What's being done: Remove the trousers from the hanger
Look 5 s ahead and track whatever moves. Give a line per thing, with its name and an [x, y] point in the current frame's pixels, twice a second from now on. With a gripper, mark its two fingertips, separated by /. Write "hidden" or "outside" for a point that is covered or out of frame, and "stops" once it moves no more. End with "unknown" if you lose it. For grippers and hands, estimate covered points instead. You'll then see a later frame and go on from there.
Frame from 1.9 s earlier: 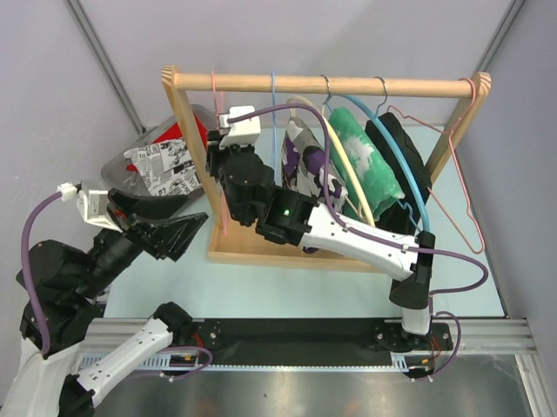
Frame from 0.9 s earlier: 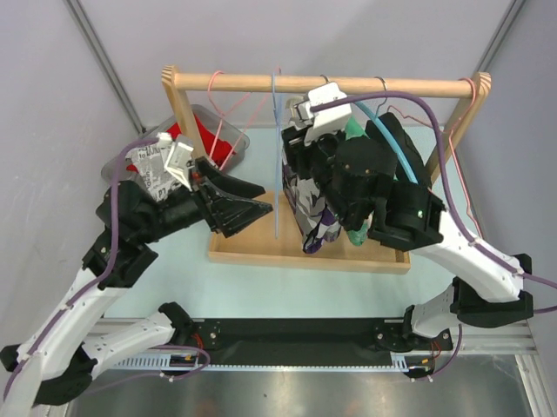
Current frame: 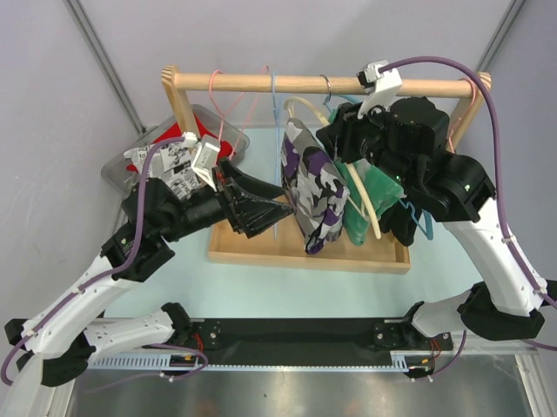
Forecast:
purple camouflage trousers: [313, 182] [299, 171] [301, 162] [297, 166] [294, 171] [276, 167] [270, 166] [275, 171] [271, 191] [300, 191] [304, 178]
cream hanger: [338, 157] [331, 156] [327, 156] [315, 159] [303, 161] [293, 158] [288, 158] [288, 164] [287, 176] [316, 184] [323, 181]
pink wire hanger: [232, 136] [221, 146] [228, 148] [228, 150] [228, 152] [237, 150] [232, 150] [221, 148] [230, 149] [224, 146] [228, 149]
light blue wire hanger: [276, 153] [280, 152] [253, 127] [245, 139] [237, 152] [246, 151] [245, 151] [238, 151] [243, 150] stops
robot's left gripper: [284, 191]/[293, 207] [300, 147]/[316, 156] [263, 128]/[289, 133] [227, 139]/[256, 144] [227, 155]/[250, 166] [235, 175]/[245, 197] [262, 194]/[267, 216] [264, 191]/[268, 211] [285, 200]/[283, 220] [314, 212]/[315, 229] [297, 206]/[314, 222]
robot's right gripper: [318, 132]/[331, 128] [307, 133]/[312, 132] [306, 131]/[309, 131] [292, 132]/[295, 132] [281, 138]/[288, 138] [274, 138]/[281, 138] [271, 137]/[274, 138] [268, 135]/[271, 135] [258, 154]/[261, 153] [305, 178]/[308, 177] [313, 166]/[316, 166]

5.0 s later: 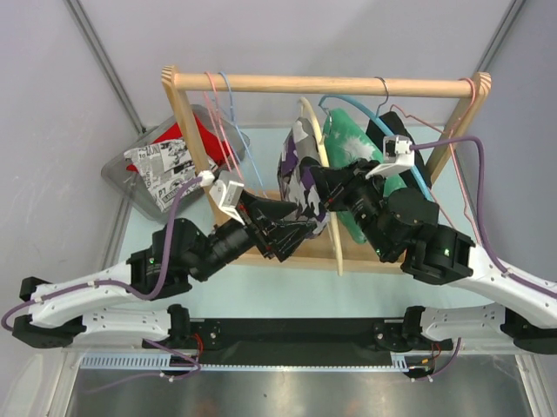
purple camouflage trousers: [304, 178] [305, 170] [305, 169] [309, 169] [306, 167] [304, 165] [303, 164] stops
cream hanger: [323, 181] [322, 175] [324, 172] [323, 171] [324, 171] [324, 171] [323, 171] [322, 171] [320, 172] [322, 171] [326, 169]
pink wire hanger: [228, 149] [224, 151] [233, 150] [225, 151] [221, 151] [221, 149] [217, 147] [216, 145] stops
light blue wire hanger: [244, 149] [239, 151] [246, 150] [238, 151] [234, 151] [234, 149] [230, 147] [229, 144] stops
robot's left gripper: [297, 205]/[314, 222] [284, 196]/[311, 215] [292, 199]/[317, 226] [300, 199]/[323, 221] [295, 191]/[316, 210] [298, 187]/[315, 202] [287, 188]/[309, 205] [289, 191]/[301, 200] [275, 189]/[296, 204] [283, 185]/[309, 202] [297, 181]/[302, 184]
robot's right gripper: [313, 166]/[316, 166] [309, 150]/[312, 151] [312, 143]/[314, 144] [310, 143]/[312, 144] [310, 143]/[312, 144] [310, 142]/[312, 144] [310, 143]/[312, 144] [309, 144]/[311, 145] [307, 145]/[309, 146] [303, 145]/[305, 146] [312, 143]/[313, 144]

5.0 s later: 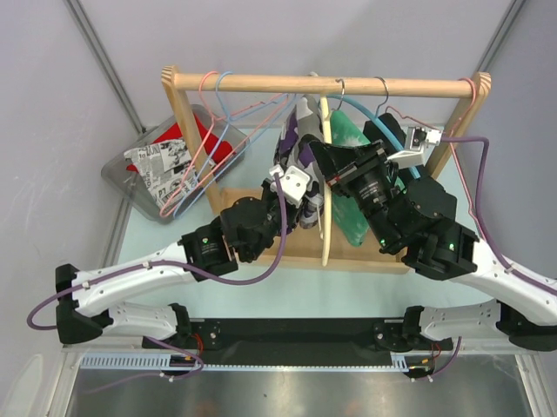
purple camouflage trousers: [299, 162] [302, 180] [299, 189] [303, 196] [311, 214] [285, 197] [160, 162] [130, 125] [146, 126] [147, 160] [156, 167]
cream hanger: [326, 169] [328, 176] [327, 180] [325, 180] [328, 190] [330, 198] [331, 206] [332, 208] [332, 209] [330, 210] [328, 211]
pink wire hanger: [215, 142] [214, 142] [216, 142] [215, 142] [214, 142] [215, 142] [216, 142] [225, 139] [231, 138] [221, 150] [232, 150]
light blue wire hanger: [229, 142] [228, 142] [229, 142] [230, 142] [230, 142] [231, 142] [230, 142] [229, 144] [231, 147] [238, 152] [248, 151]
robot's left gripper: [299, 181]/[302, 183] [296, 187]/[298, 188] [292, 192]/[295, 194] [291, 191]/[293, 193] [301, 196]/[303, 198] [278, 180]/[280, 183] [100, 115]/[100, 119] [99, 59]/[104, 61] [132, 68]/[136, 69] [119, 125]/[122, 125] [128, 133]/[130, 132]
robot's right gripper: [313, 143]/[314, 144] [322, 155]/[323, 156] [323, 164]/[324, 165] [319, 163]/[322, 163] [320, 177]/[322, 177] [322, 187]/[324, 188] [317, 197]/[320, 198] [318, 197]/[320, 197] [318, 196]/[321, 196] [316, 200]/[318, 200] [314, 200]/[316, 200]

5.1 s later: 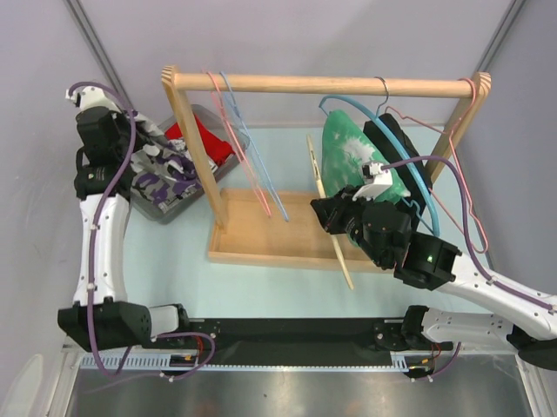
purple camouflage trousers: [159, 167] [170, 159] [171, 155] [171, 150] stops
cream hanger: [328, 211] [323, 208] [319, 204] [315, 194] [296, 172] [285, 147] [273, 139] [263, 139] [260, 144] [269, 152] [285, 152]
pink wire hanger: [237, 148] [234, 152] [228, 152] [227, 152] [214, 152] [219, 147] [215, 144] [214, 144] [220, 146] [225, 151] [234, 150]
light blue wire hanger: [251, 150] [245, 153] [238, 153] [244, 153] [227, 152] [231, 147] [226, 144] [225, 144] [233, 149] [238, 152] [247, 150]
robot's left gripper: [132, 130]/[134, 129] [151, 120]/[153, 119] [149, 128]/[169, 115] [163, 155]/[183, 146] [166, 165]/[187, 165] [211, 174]/[228, 187] [204, 192]/[221, 212] [210, 201]/[225, 222] [220, 214]/[230, 236] [229, 213]/[237, 234] [231, 223]/[238, 245]
robot's right gripper: [314, 201]/[316, 200] [308, 197]/[311, 197] [304, 195]/[306, 195] [300, 186]/[302, 186] [278, 160]/[281, 160] [270, 133]/[273, 133] [261, 127]/[264, 128] [254, 126]/[257, 127] [241, 133]/[253, 136] [269, 147]/[298, 149] [300, 210]/[324, 196]

